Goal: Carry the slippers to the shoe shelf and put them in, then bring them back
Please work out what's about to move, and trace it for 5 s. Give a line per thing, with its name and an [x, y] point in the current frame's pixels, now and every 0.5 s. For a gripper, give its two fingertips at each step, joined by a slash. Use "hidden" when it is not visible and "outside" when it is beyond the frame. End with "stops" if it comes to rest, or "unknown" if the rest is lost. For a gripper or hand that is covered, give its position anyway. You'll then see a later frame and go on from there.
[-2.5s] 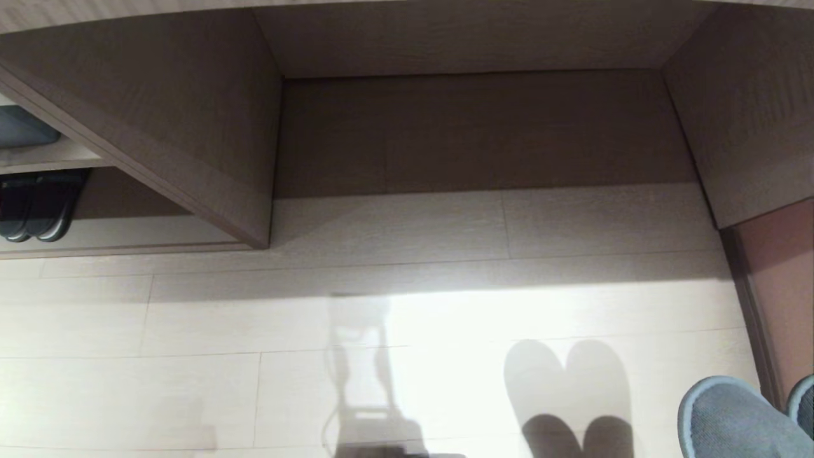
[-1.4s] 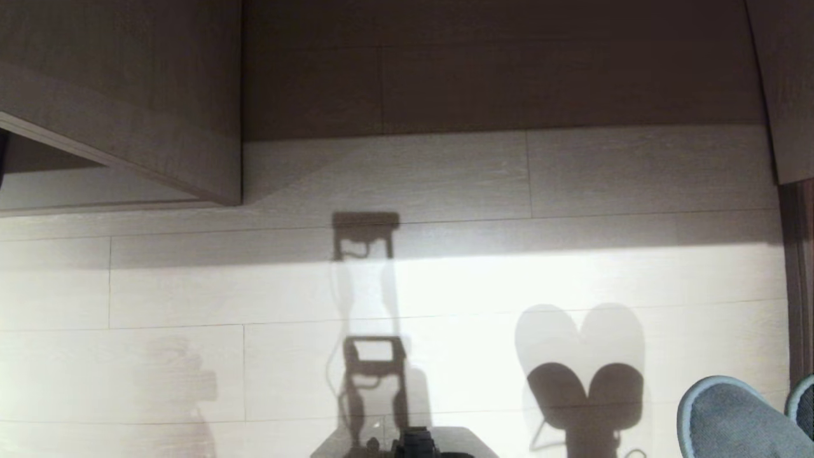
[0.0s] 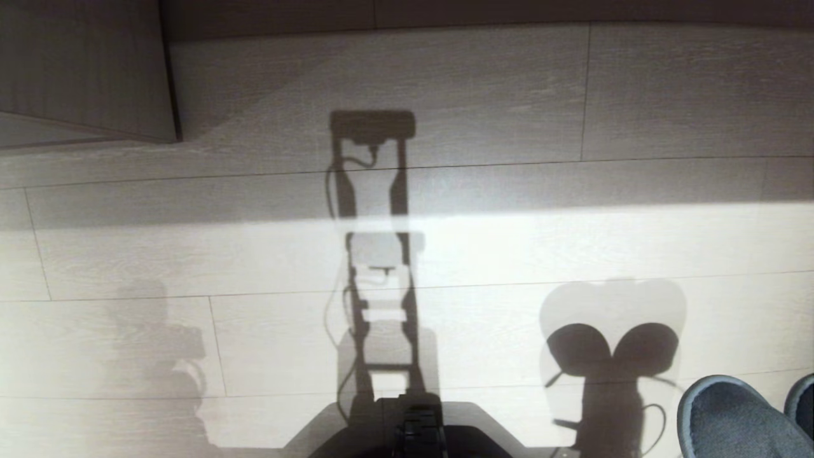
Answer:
grey slipper: [750, 435] [754, 424] [748, 351] [686, 287] [623, 224] [581, 193] [568, 195] [567, 204] [571, 202] stops
grey slipper: [805, 410] [807, 391] [797, 290] [743, 250] [688, 210] [657, 191] [652, 200] [657, 206] [651, 203] stops
robot's right gripper: outside outside [797, 329]/[800, 329] [698, 130]/[701, 129] [641, 146]/[644, 145] [611, 173]/[622, 173] [588, 194]/[627, 191] [592, 199]/[646, 195] [599, 218]/[662, 212] [627, 211]/[688, 205] [698, 176]/[700, 176]

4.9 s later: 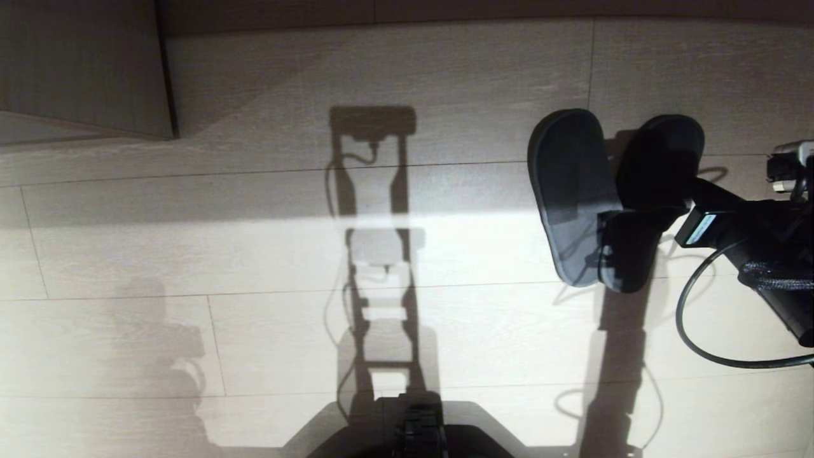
grey slipper: [572, 196] [572, 196] [570, 195] [564, 190] [546, 192] [541, 193] stops
grey slipper: [649, 200] [649, 200] [645, 198] [632, 190] [614, 192] [609, 193] stops
robot's right gripper: [692, 179]/[696, 179] [720, 171]/[723, 171] [700, 177]/[702, 177] [669, 163]/[671, 163] [650, 166]/[652, 166] [672, 152]/[674, 152] [727, 157]/[730, 156] outside outside outside outside

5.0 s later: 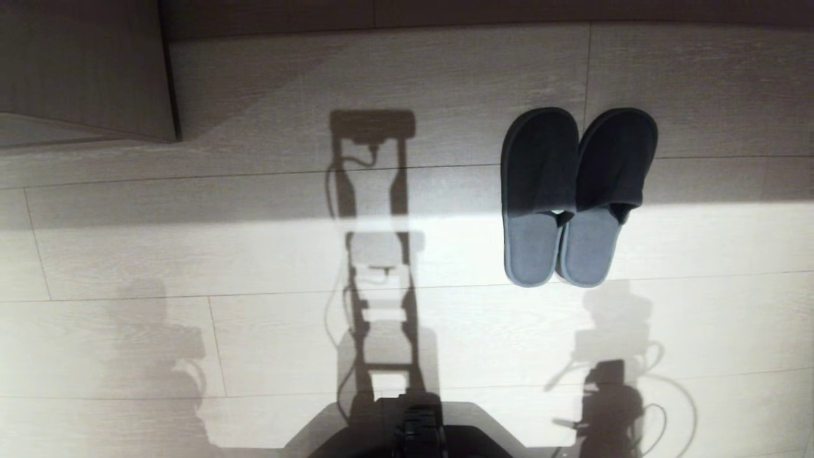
grey slipper: [538, 196] [522, 215] [509, 234] [500, 252] [491, 270] [484, 288] [480, 304] [476, 322] [474, 340] [471, 358] [469, 377]
grey slipper: [607, 196] [584, 215] [564, 234] [550, 252] [535, 270] [527, 286] [520, 304] [514, 322] [509, 339] [505, 356] [503, 375]

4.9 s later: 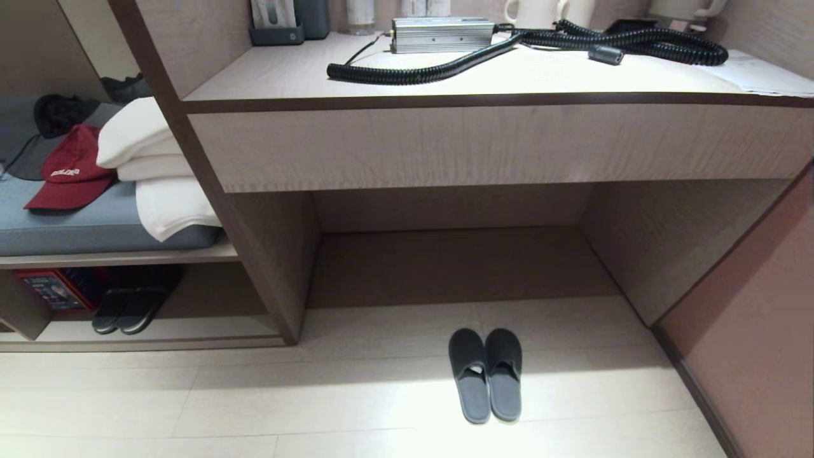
grey slipper: [469, 374] [468, 393] [468, 405] [474, 407] [497, 406] [526, 405] [556, 405] [570, 403] [563, 384] [552, 358] [541, 336]
grey slipper: [504, 373] [502, 392] [501, 404] [507, 405] [530, 404] [559, 403] [588, 402] [601, 400] [593, 381] [579, 356] [568, 334]

